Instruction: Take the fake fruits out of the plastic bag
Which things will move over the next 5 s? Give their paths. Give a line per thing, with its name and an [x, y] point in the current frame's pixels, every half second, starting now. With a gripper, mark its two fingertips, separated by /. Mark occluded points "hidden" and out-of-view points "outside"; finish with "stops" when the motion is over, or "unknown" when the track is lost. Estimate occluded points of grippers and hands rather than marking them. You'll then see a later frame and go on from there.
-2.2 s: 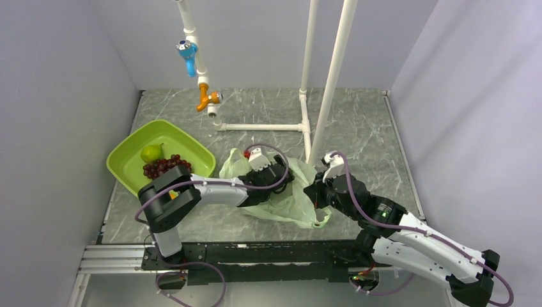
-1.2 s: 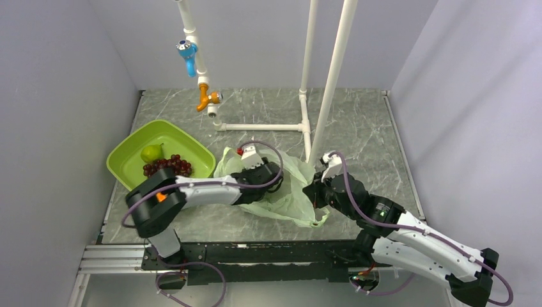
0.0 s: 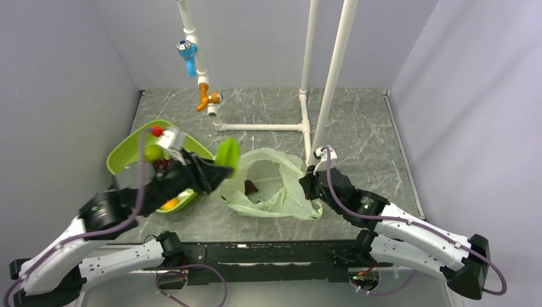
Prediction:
pale green plastic bag: [269, 184] [266, 184] [264, 186] [264, 170] [264, 155] [273, 157] [275, 158] [276, 160] [276, 162] [276, 166] [275, 167]
green starfruit: [227, 157] hidden hidden hidden hidden hidden hidden [185, 185] [185, 185] hidden [185, 185]
dark red fruit: [251, 188] [251, 188] [251, 188] [260, 174] [270, 159] [269, 171] [266, 174] [264, 176] hidden hidden hidden
robot's left gripper: [224, 164]/[234, 168] [171, 182]/[184, 180] [160, 196]/[186, 185] [177, 183]/[195, 180] [227, 176]/[238, 177] [256, 190]/[265, 197] [259, 198]/[267, 200] [261, 186]/[268, 187] [267, 168]/[276, 169] [258, 173]/[276, 178] [262, 178]/[270, 181]
robot's right gripper: [300, 180]/[300, 180] [303, 179]/[303, 179] [291, 194]/[291, 194] [287, 184]/[287, 184] [285, 135]/[285, 135] [283, 174]/[284, 174] [283, 185]/[283, 185] [280, 185]/[280, 185] [281, 184]/[281, 184] [283, 186]/[284, 186] [284, 188]/[284, 188]

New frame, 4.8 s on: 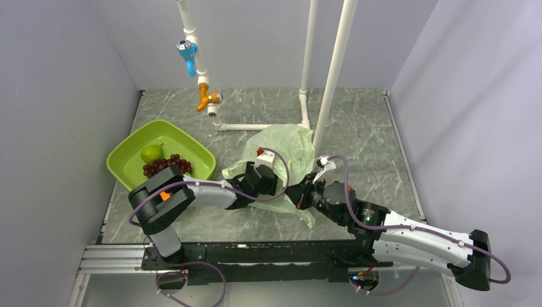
pale green plastic bag: [275, 169] [275, 166] [273, 167] [272, 168] [272, 170] [271, 171] [268, 169] [265, 168] [262, 169] [260, 168] [257, 163]
dark red fruit: hidden hidden hidden hidden hidden hidden [264, 198] [234, 174] hidden hidden hidden
robot's left gripper: [258, 177]/[274, 182] [265, 173]/[271, 175] [257, 180]/[272, 185] [251, 172]/[269, 177] [252, 174]/[267, 178] [255, 172]/[266, 175] [265, 188]/[274, 194] [237, 180]/[246, 186] [182, 176]/[195, 176] [162, 190]/[183, 182] [162, 191]/[187, 180]
robot's right gripper: [284, 188]/[284, 188] [288, 187]/[288, 187] [289, 188]/[289, 188] [287, 188]/[287, 188] [287, 189]/[287, 189] [287, 188]/[287, 188] [292, 183]/[292, 183] [294, 175]/[294, 175] [292, 181]/[292, 181] [285, 180]/[285, 180] [280, 169]/[280, 169]

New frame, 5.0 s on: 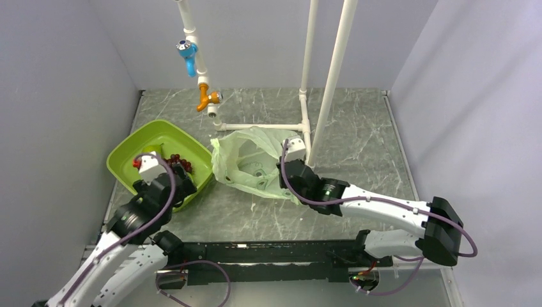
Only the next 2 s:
robot's left gripper: [164, 190]/[189, 179] [177, 191]/[202, 185] [183, 189]/[206, 187] [168, 176]/[188, 176] [153, 163]/[174, 162]
robot's right gripper: [280, 167]/[280, 167] [290, 132]/[290, 132] [279, 142]/[300, 134] [325, 148]/[353, 143] [354, 142]/[383, 143]

